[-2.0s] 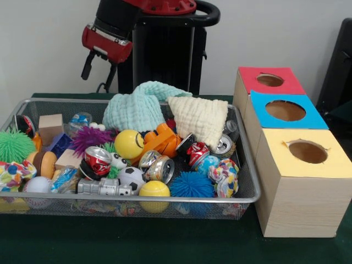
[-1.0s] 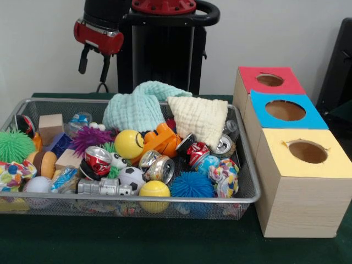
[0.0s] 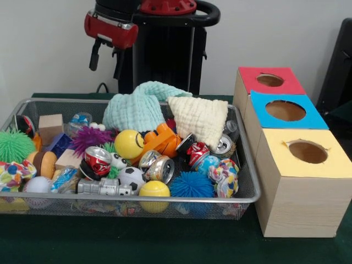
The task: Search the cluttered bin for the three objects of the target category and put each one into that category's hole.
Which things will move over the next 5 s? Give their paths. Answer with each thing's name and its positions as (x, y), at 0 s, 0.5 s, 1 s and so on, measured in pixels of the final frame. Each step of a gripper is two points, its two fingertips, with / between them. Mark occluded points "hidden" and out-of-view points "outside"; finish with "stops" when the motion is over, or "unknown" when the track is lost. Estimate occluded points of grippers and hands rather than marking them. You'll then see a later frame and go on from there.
gripper: (109, 76)/(93, 69) (113, 85)/(94, 78) (100, 100)/(79, 92) (84, 113)/(61, 103) (78, 131)/(55, 122) (76, 142)/(52, 133) (74, 142)/(50, 134) (70, 141)/(46, 135) (83, 147)/(59, 141) (99, 149)/(74, 144) (113, 151)/(88, 146)

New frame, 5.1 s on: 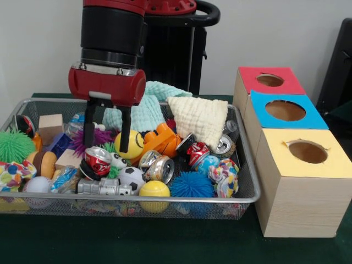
gripper: (113, 151)/(88, 146) (112, 150)/(87, 146) (110, 148)/(85, 143) (117, 154)/(95, 148) (121, 157)/(100, 152) (125, 156)/(103, 150) (119, 156)/(99, 150) (104, 152)/(83, 145) (92, 150)/(72, 142) (85, 157)/(65, 149) (86, 160)/(67, 153)

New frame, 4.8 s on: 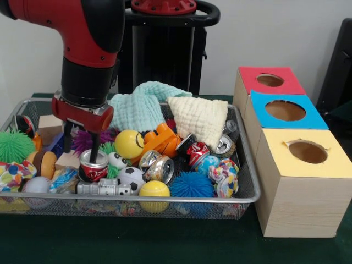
gripper: (85, 159)/(66, 152) (86, 161)/(67, 153) (78, 159)/(78, 159) (78, 159)/(78, 159) (77, 153)/(77, 153) (75, 130)/(75, 130) (69, 134)/(69, 134) (58, 161)/(58, 161) (77, 169)/(77, 169) (105, 174)/(105, 174) (118, 182)/(118, 182)

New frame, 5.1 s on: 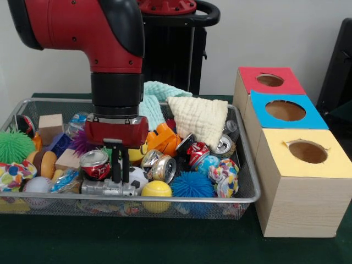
yellow smiley ball: (133, 147) (133, 141) (133, 131) (129, 130) (125, 134) stops
crushed gold can: (158, 166) (164, 164) (167, 166) stops
gripper: (119, 182)/(119, 182) (124, 166)/(124, 166) (127, 138)/(127, 138) (125, 139)/(125, 139) (125, 144)/(125, 144) (98, 141)/(98, 141) (83, 140)/(83, 140) (79, 150)/(79, 150) (102, 156)/(77, 149) (119, 156)/(93, 149) (115, 146)/(91, 141)

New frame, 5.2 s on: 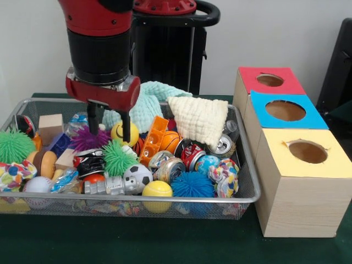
yellow smiley ball: (125, 134) (125, 134) (125, 134) (125, 134) (125, 134) (125, 134) (124, 135) (124, 136) (126, 137) (128, 139) (130, 141)
gripper: (118, 140)/(95, 134) (138, 122)/(117, 117) (143, 124)/(122, 120) (134, 126)/(113, 121) (132, 125)/(112, 120) (133, 129)/(113, 125) (137, 133)/(119, 129) (132, 135)/(114, 132) (135, 138)/(116, 134) (137, 144)/(120, 140) (129, 145)/(129, 145)

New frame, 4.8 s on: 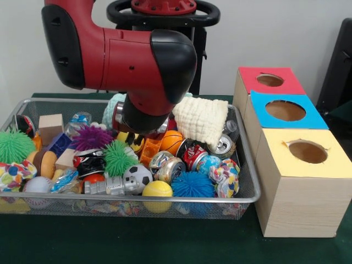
gripper: (130, 143)/(130, 143) (129, 146)/(129, 146) (130, 149)/(130, 149) (140, 151)/(121, 147) (140, 151)/(121, 147) (136, 138)/(117, 133) (133, 121)/(115, 116) (125, 122)/(125, 122) (127, 134)/(127, 134) stops

